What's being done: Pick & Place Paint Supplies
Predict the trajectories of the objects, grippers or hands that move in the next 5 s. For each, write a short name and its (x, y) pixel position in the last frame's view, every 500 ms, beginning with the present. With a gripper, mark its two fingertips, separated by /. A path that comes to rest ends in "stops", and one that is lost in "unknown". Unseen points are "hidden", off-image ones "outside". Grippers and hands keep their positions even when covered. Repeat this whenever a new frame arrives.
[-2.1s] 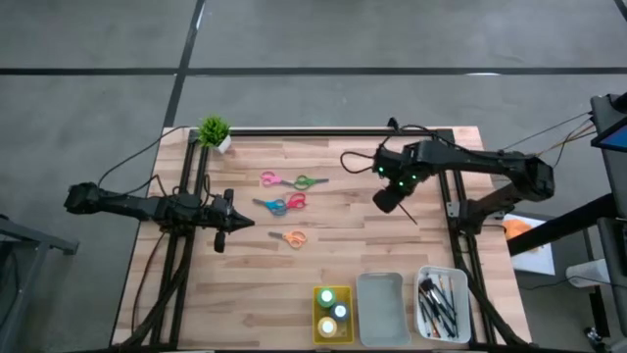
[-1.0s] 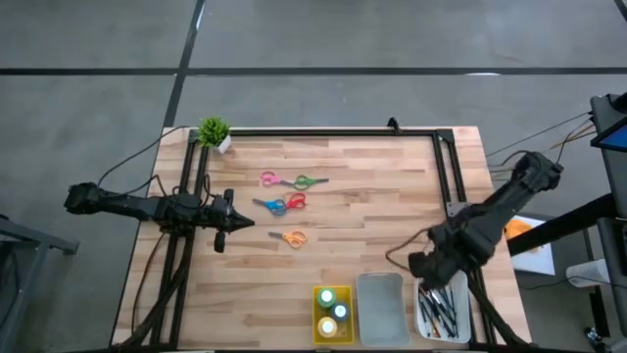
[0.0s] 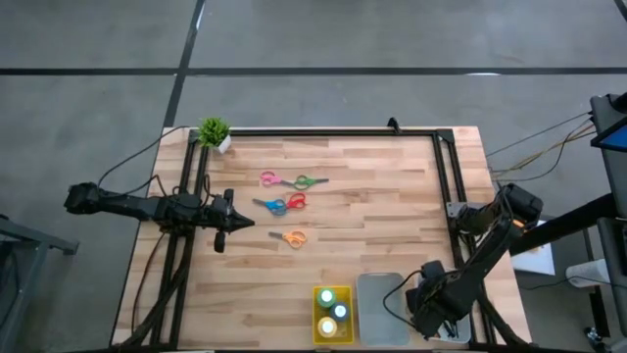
robot's right gripper: (440, 294)/(441, 294) (440, 294)/(441, 294) (441, 293)/(441, 293) (439, 295)/(442, 294) (426, 285)/(430, 284) (409, 251)/(412, 248) (379, 215)/(381, 212) (346, 193)/(347, 189) (340, 175)/(341, 172) (327, 177)/(328, 173) (308, 181)/(309, 178)

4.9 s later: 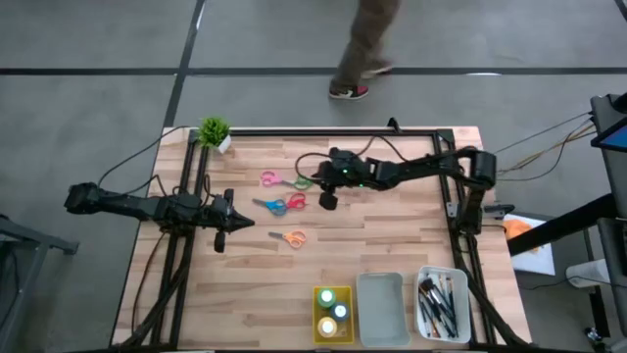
red scissors: (292, 203) (292, 203) (292, 203) (292, 203) (292, 203) (293, 202) (295, 204) (297, 208) (298, 212) stops
robot's right gripper: (311, 180)/(312, 177) (301, 187)/(302, 184) (300, 188)/(301, 185) (299, 190)/(299, 187) (302, 193)/(302, 190) (304, 191)/(304, 190) (307, 194)/(307, 194) (311, 204)/(311, 204) (309, 203)/(310, 202) (306, 205)/(307, 200) (306, 208)/(306, 203)

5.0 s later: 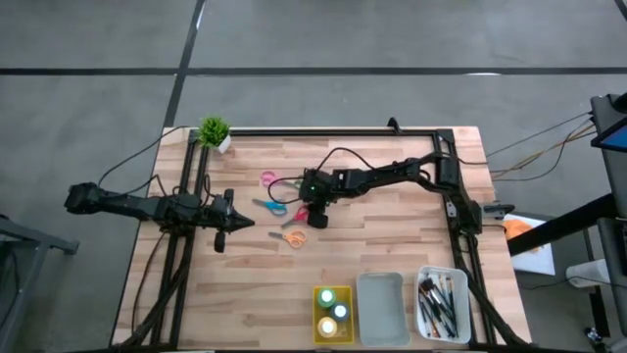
red scissors: (299, 216) (298, 216) (297, 209) (298, 204) (315, 210) (355, 231) (378, 255) (385, 287) (382, 299) stops
robot's right gripper: (306, 208)/(306, 203) (307, 204)/(307, 203) (306, 203)/(306, 202) (303, 190)/(303, 190) (317, 190)/(317, 190) (356, 213)/(356, 213) (380, 240)/(380, 239) (386, 271)/(385, 271) (383, 284)/(383, 284) (379, 287)/(379, 286) (379, 288)/(378, 285)

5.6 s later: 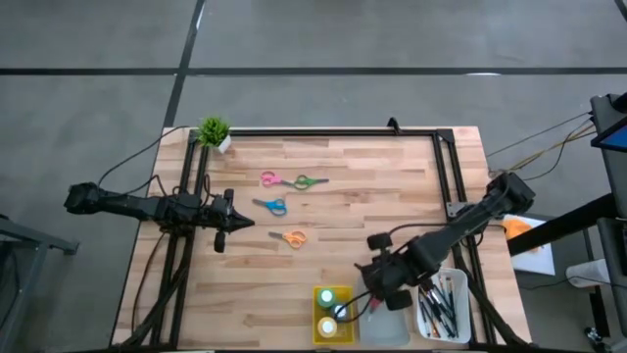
orange scissors: (290, 238) (290, 238) (290, 238) (290, 238) (290, 238) (290, 238) (290, 238) (291, 238) (290, 235) (292, 232) (327, 254)
robot's right gripper: (375, 277)/(374, 273) (343, 228)/(345, 225) (314, 224)/(316, 221) (304, 231)/(305, 228) (301, 235)/(302, 232) (300, 234)/(302, 231) (302, 233)/(303, 231) (304, 233)/(304, 232) (302, 229)/(302, 229) (301, 219)/(301, 219) (322, 243)/(322, 243)

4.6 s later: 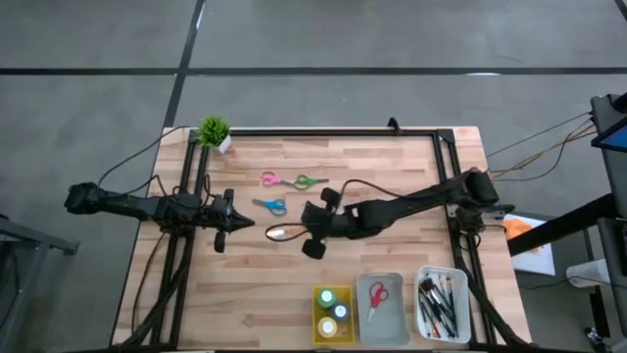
orange scissors: (292, 231) (336, 262) (373, 298) (382, 315) (379, 309) stops
robot's right gripper: (303, 219)/(303, 219) (329, 250)/(329, 250) (373, 283)/(373, 283) (381, 294)/(381, 294) (377, 295)/(377, 295) (377, 294)/(377, 294) (378, 296)/(376, 293) (374, 291)/(372, 288) (358, 244)/(357, 240) (332, 214)/(332, 210) (310, 202)/(310, 199)

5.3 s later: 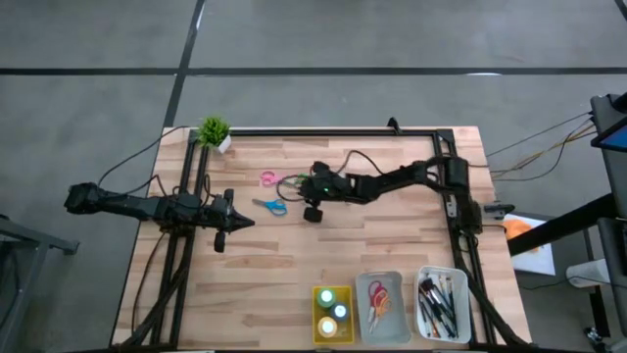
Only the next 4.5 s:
green scissors: (309, 182) hidden hidden hidden hidden hidden hidden (318, 209) (349, 241) (385, 279)
robot's right gripper: (297, 193)/(298, 189) (294, 190)/(295, 187) (298, 189)/(299, 186) (300, 189)/(301, 188) (301, 188)/(301, 188) (298, 188)/(298, 188) (294, 196)/(294, 196) (310, 217)/(310, 216) (346, 254)/(345, 253) (378, 300)/(378, 299)

